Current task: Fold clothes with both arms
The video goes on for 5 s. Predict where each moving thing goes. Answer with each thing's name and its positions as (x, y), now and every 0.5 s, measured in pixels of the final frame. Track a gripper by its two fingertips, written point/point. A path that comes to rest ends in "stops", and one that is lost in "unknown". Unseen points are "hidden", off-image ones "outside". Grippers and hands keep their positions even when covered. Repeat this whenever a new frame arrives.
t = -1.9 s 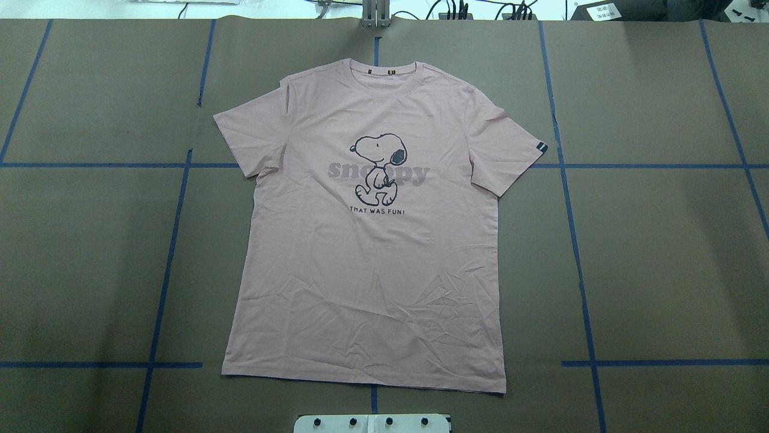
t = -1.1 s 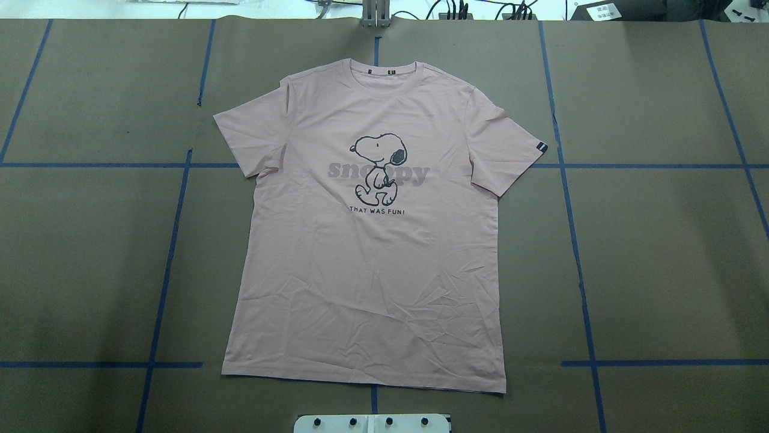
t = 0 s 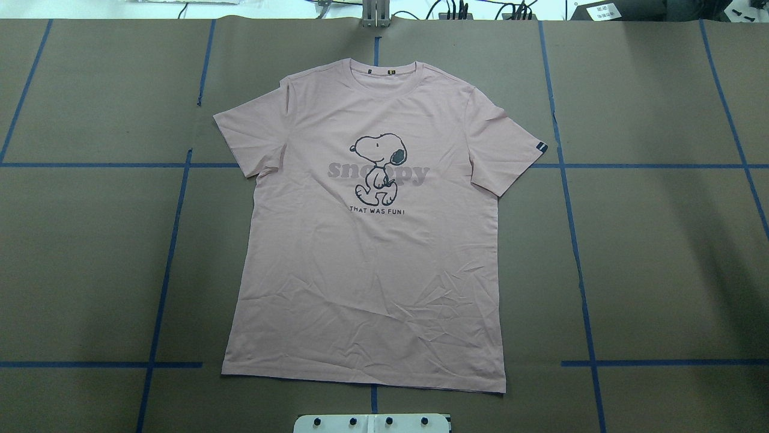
robot's left gripper: outside outside/(21, 51) (16, 38)/(47, 68) stops
robot's right gripper: outside (680, 87)/(724, 84) (581, 96)/(618, 100) (542, 121)/(568, 124) (533, 137)/(557, 139) (530, 144)/(551, 145) (531, 147)/(548, 148) (537, 145)/(538, 145) (513, 129)/(513, 129) (461, 121)/(462, 121) (446, 120)/(452, 122)

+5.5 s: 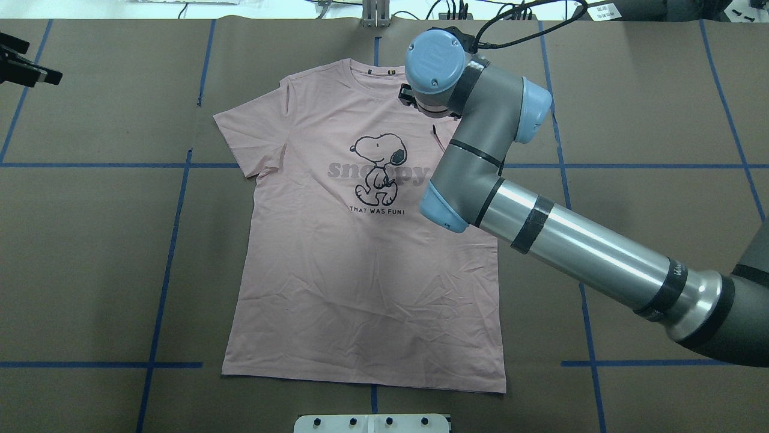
robot's left gripper: (35, 51)/(64, 80) (126, 77)/(161, 94) (183, 87)/(209, 92) (206, 104)/(229, 108) (211, 112)/(228, 115) (213, 115)/(229, 117) (217, 119)/(229, 120) (226, 119)/(227, 119) (243, 108)/(244, 108) (301, 125)/(302, 125) (306, 123)/(323, 125)
robot's right gripper: (425, 108)/(456, 115) (471, 92)/(515, 95) (545, 94)/(586, 94) (558, 97)/(599, 96) stops

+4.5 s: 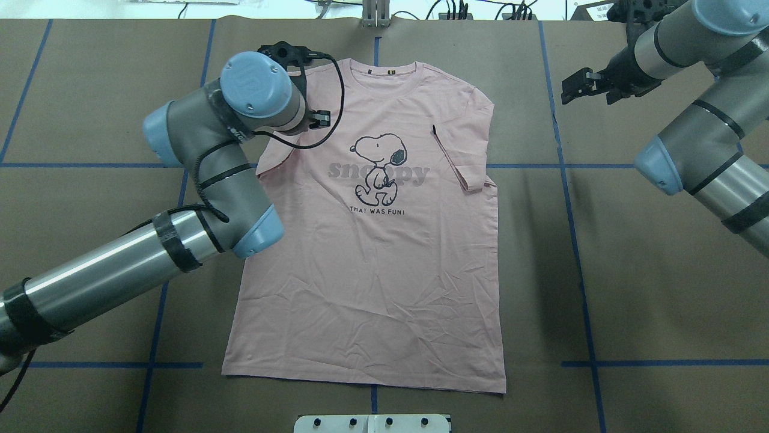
robot's left gripper: (302, 125)/(302, 125) (306, 123)/(324, 125) (283, 135)/(327, 143) (260, 199)/(306, 208) (229, 283)/(274, 289) (217, 344)/(251, 346) (219, 360)/(246, 362) (218, 362)/(242, 363) (220, 363)/(240, 364) (221, 364)/(241, 365) (226, 366)/(239, 367)
robot's right gripper: (563, 101)/(605, 101) (561, 99)/(602, 100) (530, 137)/(573, 142) (492, 248)/(541, 260) (479, 327)/(524, 342) (480, 335)/(524, 350) stops

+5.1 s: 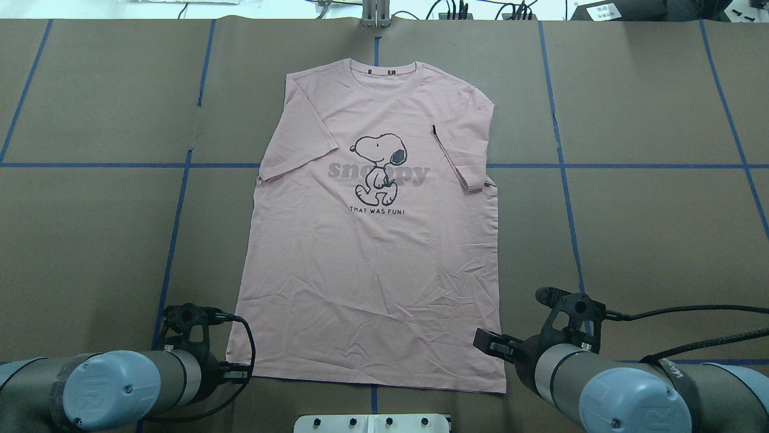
pink Snoopy T-shirt: (374, 230) (374, 230) (374, 230) (374, 230) (374, 230) (374, 230) (374, 230) (376, 232) (380, 252) (384, 288) (384, 245)
robot's left gripper: (226, 366)/(239, 367) (230, 367)/(231, 367) (233, 367)/(234, 367) (236, 367)/(236, 367) (237, 366)/(238, 366) (237, 366)/(238, 366) (238, 367)/(238, 367) (246, 367)/(247, 368) (228, 374)/(229, 374) (212, 345)/(213, 346) (231, 266)/(232, 267)
robot's right gripper: (484, 336)/(529, 350) (483, 340)/(528, 354) (492, 362)/(526, 378) (489, 383)/(518, 398) (486, 385)/(511, 397) (489, 382)/(508, 392) (495, 378)/(504, 382) (503, 371)/(504, 371) (538, 378)/(539, 378) (570, 369)/(571, 370) (531, 278)/(532, 278)

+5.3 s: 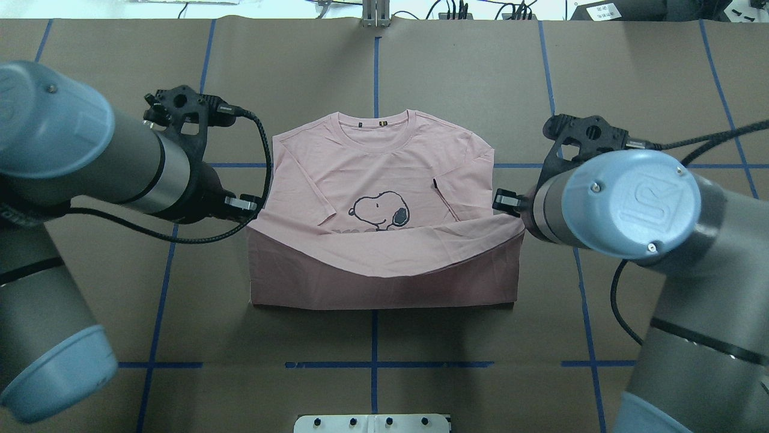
pink Snoopy T-shirt: (383, 216) (380, 207) (380, 202) (380, 198) (380, 197) stops
robot's left gripper: (241, 216)/(242, 216) (245, 148)/(246, 148) (256, 127)/(257, 128) (257, 123)/(258, 123) (236, 120)/(266, 127) (210, 156)/(251, 167) (233, 235)/(261, 239) (246, 257)/(268, 259) (247, 259)/(263, 261) (247, 259)/(261, 261) (255, 260)/(255, 260)
robot's right gripper: (527, 216)/(527, 216) (512, 162)/(512, 163) (506, 143)/(506, 143) (502, 138)/(502, 138) (483, 127)/(502, 131) (489, 127)/(533, 133) (495, 130)/(540, 135) stops

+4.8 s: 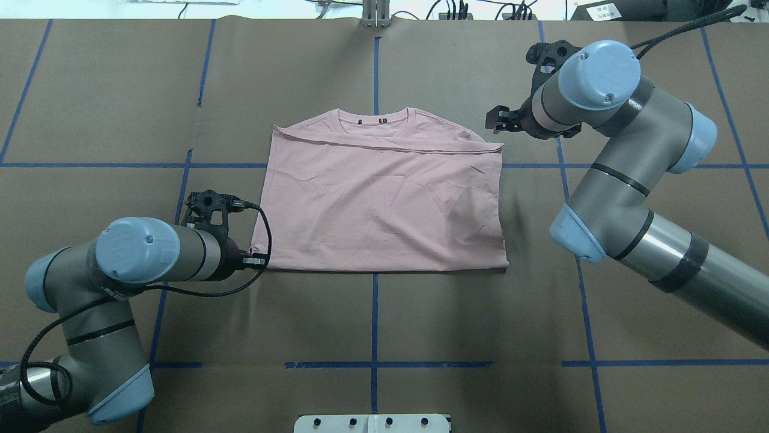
pink Snoopy T-shirt: (380, 197) (368, 191) (356, 185) (336, 170) (311, 149) stops
robot's left gripper: (251, 260)/(258, 261) (252, 258)/(252, 258) (213, 203)/(213, 203) (208, 115)/(209, 115) (205, 62)/(207, 63) (192, 55)/(220, 67) (185, 53)/(223, 70) stops
robot's right gripper: (497, 130)/(541, 135) (498, 130)/(543, 136) (498, 130)/(543, 136) (498, 131)/(543, 136) (496, 130)/(541, 136) (457, 133)/(498, 145) (406, 149)/(440, 162) (395, 172)/(425, 182) (392, 178)/(418, 186) (396, 183)/(417, 190) (395, 183)/(411, 188)

